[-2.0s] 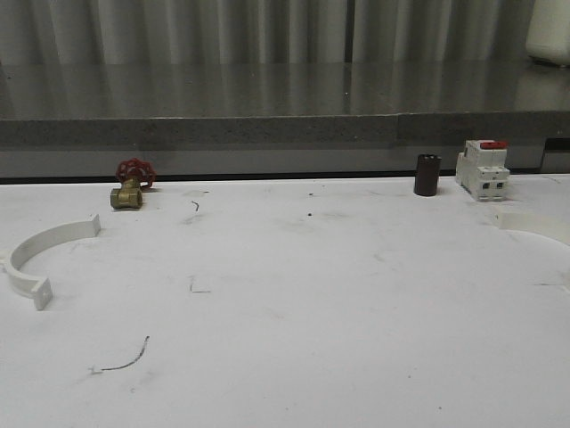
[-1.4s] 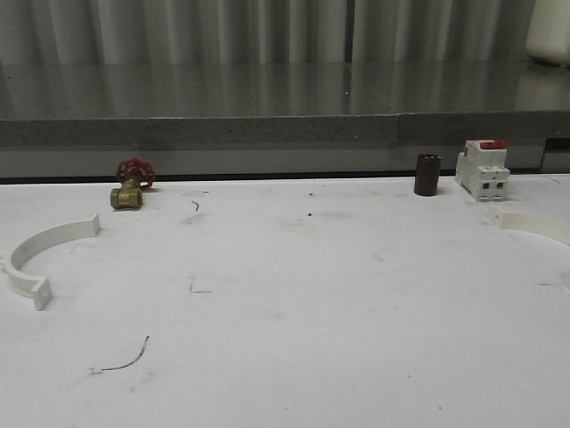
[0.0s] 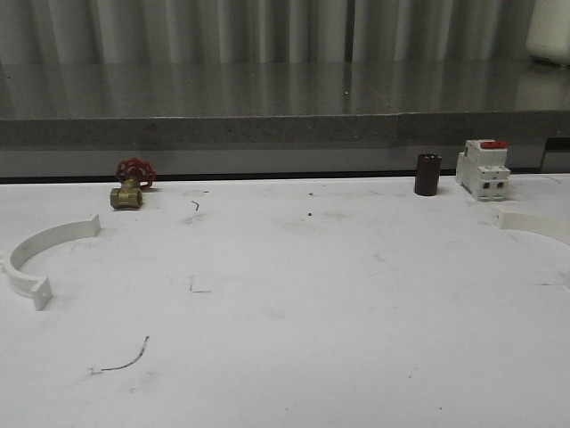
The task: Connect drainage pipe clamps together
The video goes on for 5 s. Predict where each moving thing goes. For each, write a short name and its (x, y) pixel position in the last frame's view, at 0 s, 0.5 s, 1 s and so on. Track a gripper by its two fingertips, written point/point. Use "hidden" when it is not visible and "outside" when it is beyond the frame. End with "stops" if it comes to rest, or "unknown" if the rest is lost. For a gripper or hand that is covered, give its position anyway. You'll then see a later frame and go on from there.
white half-ring pipe clamp: (43, 259) (43, 259) (43, 259) (43, 259) (43, 259) (48, 258) (61, 251) (168, 225) (261, 241) (292, 250) (292, 257)
robot's left gripper: outside outside outside outside/(4, 213) outside/(41, 249) (8, 262)/(38, 264) (25, 256)/(39, 256) (174, 183)/(188, 185) (259, 229)/(275, 228) (257, 254)/(272, 254) (254, 252)/(281, 252)

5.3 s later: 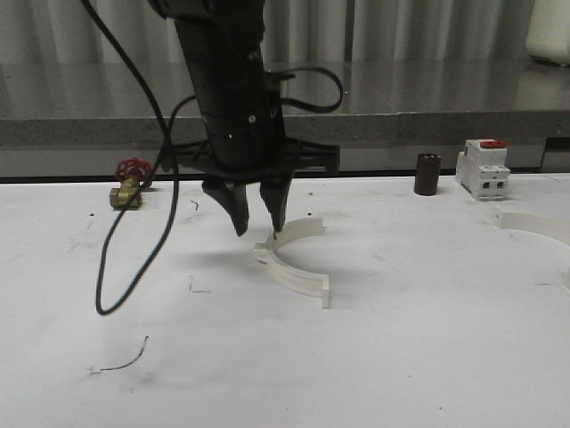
white half-ring pipe clamp: (558, 246) (558, 246) (558, 246) (558, 246) (558, 246) (558, 246) (558, 246) (558, 246) (557, 247) (550, 232) (491, 217)
robot's left gripper: (251, 229)/(278, 231) (160, 56)/(187, 57) outside outside stops
robot's right gripper: outside outside outside outside outside outside outside outside outside outside (534, 203)/(557, 204)

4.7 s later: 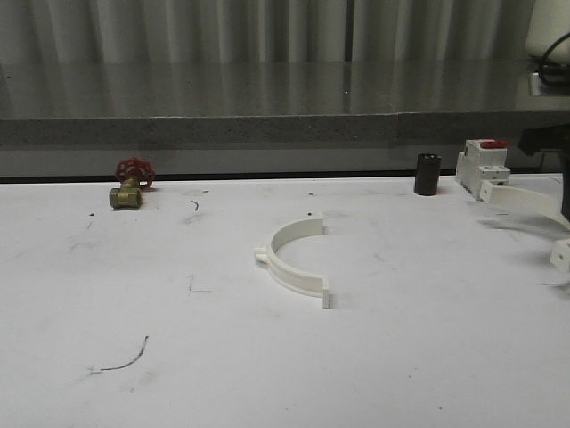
white half-ring pipe clamp: (545, 223) (452, 212) (385, 205) (380, 237) (375, 246) (370, 251) (365, 255) (360, 254) (358, 254) (357, 260) (357, 261)
robot's right gripper: outside (478, 204)/(501, 204) (409, 201)/(434, 205) (402, 234)/(425, 237) (399, 243)/(422, 246) (390, 247)/(414, 251) (387, 254)/(410, 258) (377, 254)/(400, 259) (376, 255)/(399, 259) (365, 249)/(400, 256) (361, 240)/(397, 248)

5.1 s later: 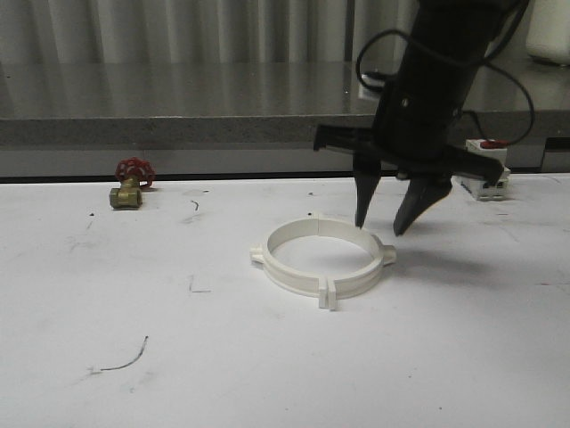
robot's right gripper: (361, 227)/(396, 235) (438, 57)/(476, 61) outside outside stops

